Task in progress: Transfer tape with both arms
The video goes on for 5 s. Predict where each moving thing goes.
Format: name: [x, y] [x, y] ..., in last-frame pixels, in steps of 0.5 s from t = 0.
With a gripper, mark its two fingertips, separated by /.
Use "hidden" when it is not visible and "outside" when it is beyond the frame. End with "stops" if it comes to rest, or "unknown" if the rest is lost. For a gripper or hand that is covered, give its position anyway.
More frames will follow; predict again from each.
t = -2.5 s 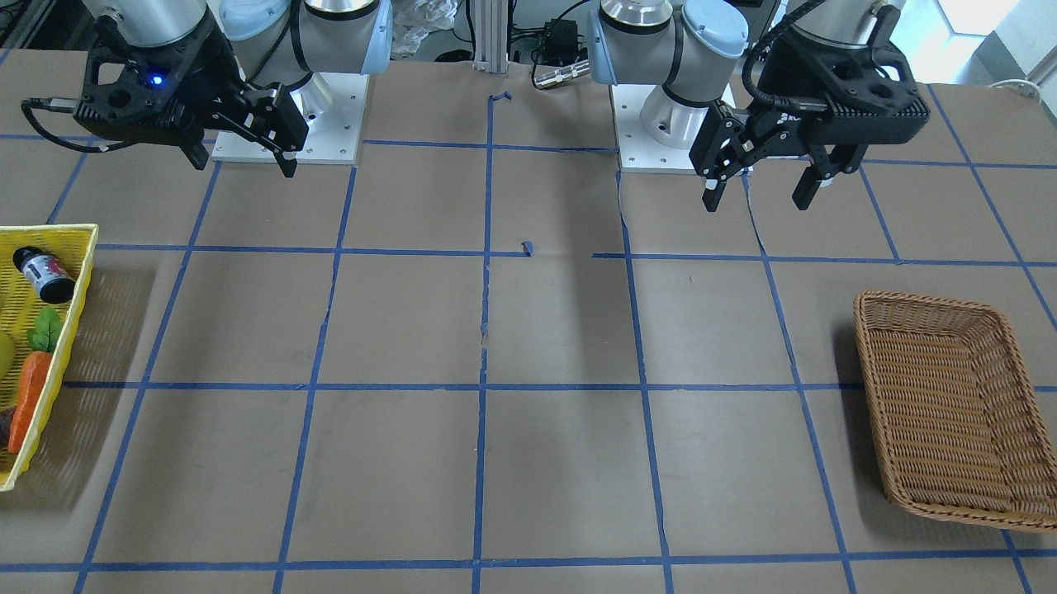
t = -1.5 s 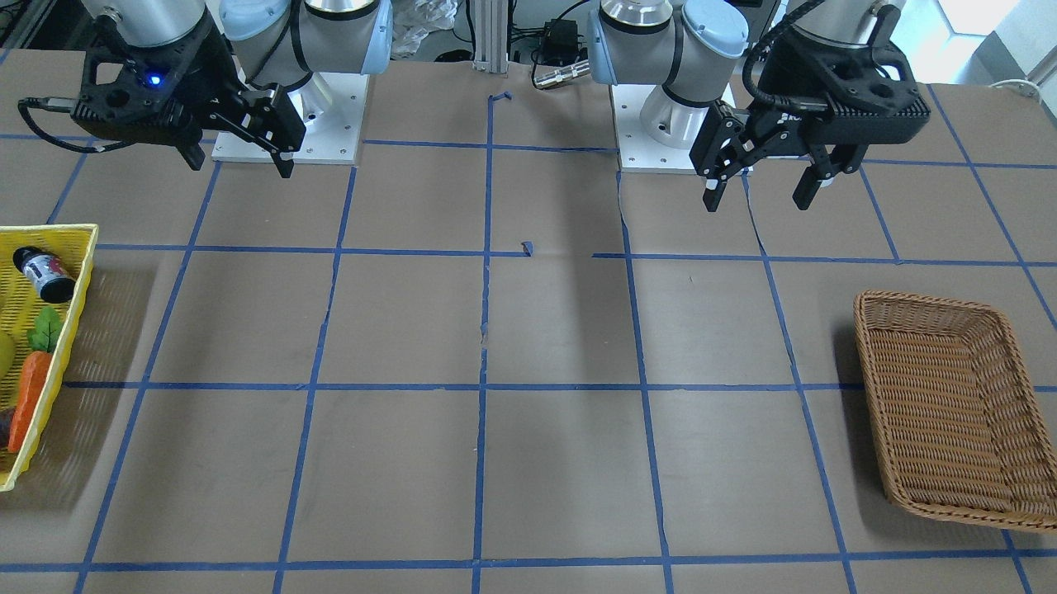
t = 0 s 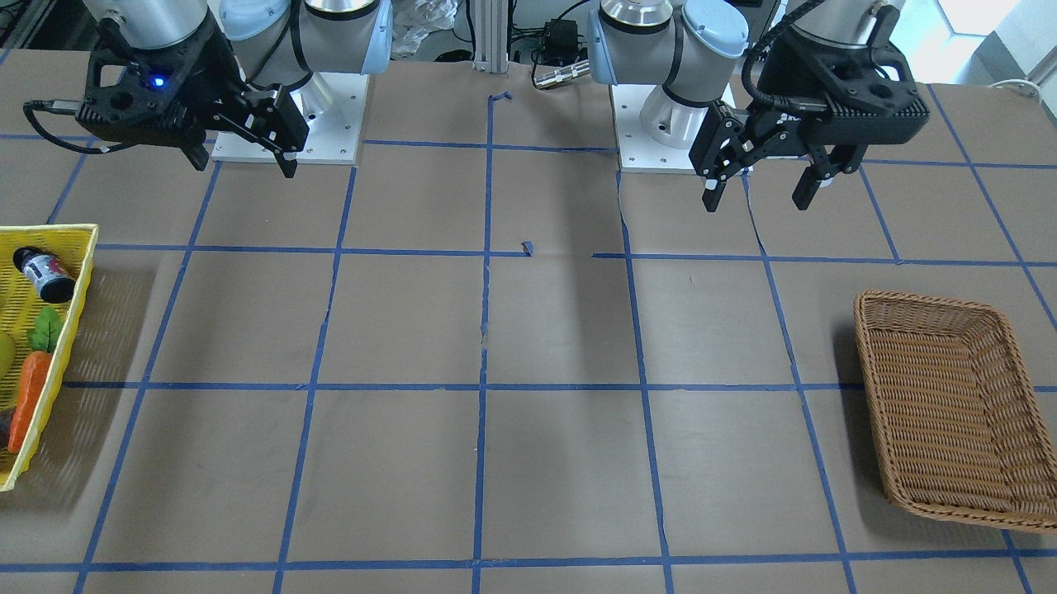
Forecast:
robot's right gripper: [289, 172]/[208, 165] [288, 172]/[207, 165] [281, 179]/[200, 170] [152, 225]/[69, 207] outside outside outside [0, 367]/outside outside outside outside

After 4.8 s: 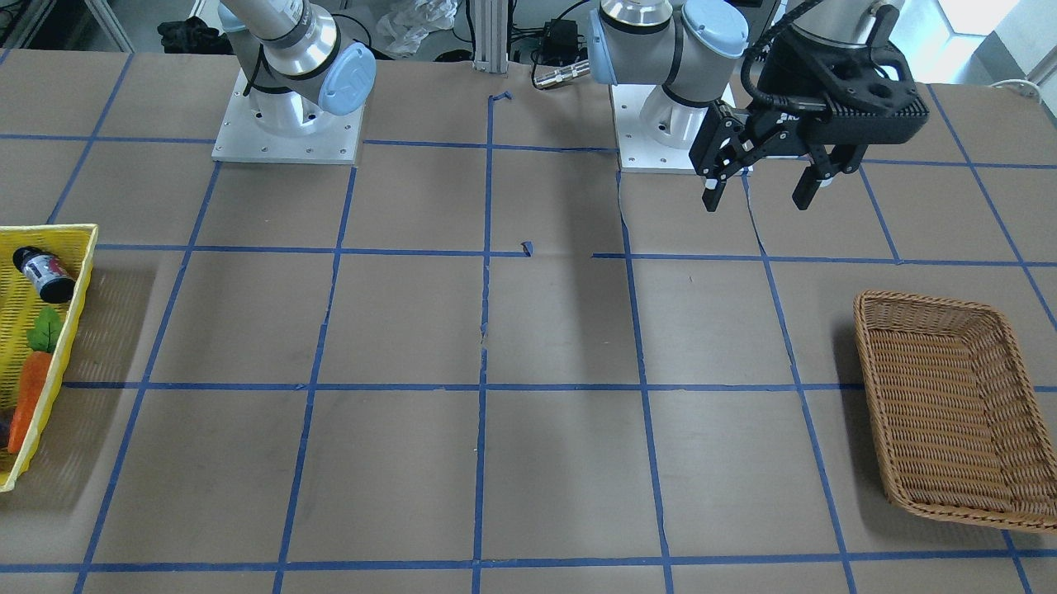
yellow tape roll: hidden hidden [319, 383] [404, 429] [458, 453] [473, 451] stops
robot's left gripper: [794, 204]/[711, 206] [795, 204]/[712, 206] [795, 204]/[712, 206] [796, 204]/[713, 206] [797, 204]/[714, 206] [797, 204]/[714, 206] [782, 241]/[700, 237] [703, 335]/[625, 325] [600, 414]/[529, 414] [555, 451]/[492, 457] [537, 456]/[489, 461]
robot's right gripper: outside [108, 344]/[92, 338] [353, 379]/[339, 373] [460, 440]/[446, 433] [504, 460]/[492, 452] [516, 462]/[502, 454] [519, 441]/[463, 415] [379, 359]/[305, 338] [299, 240]/[220, 230] [300, 208]/[222, 199] [294, 211]/[216, 202]

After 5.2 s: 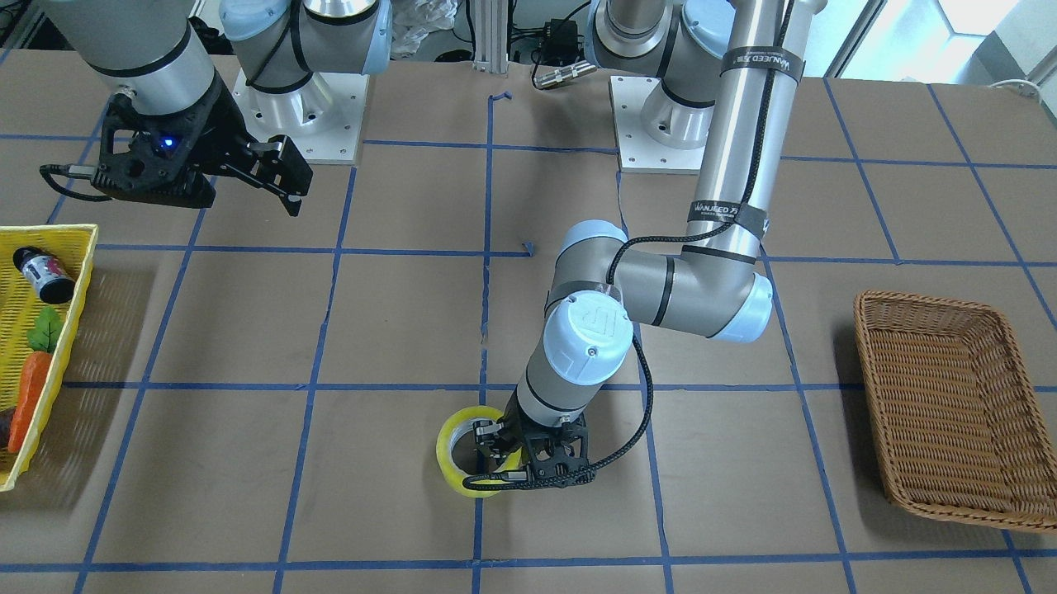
yellow tape roll: [477, 450] [628, 426] [778, 402] [898, 387] [934, 396] [950, 405] [935, 411] stops
robot's left gripper: [526, 457]/[493, 460] [572, 457]/[557, 458] [763, 433]/[747, 431] [984, 383]/[968, 378] [1030, 400]/[1015, 394] [989, 421]/[974, 415] [1004, 415]/[956, 397] [893, 342]/[828, 327] [767, 229]/[687, 220] [749, 173]/[666, 169] [761, 179]/[677, 176]

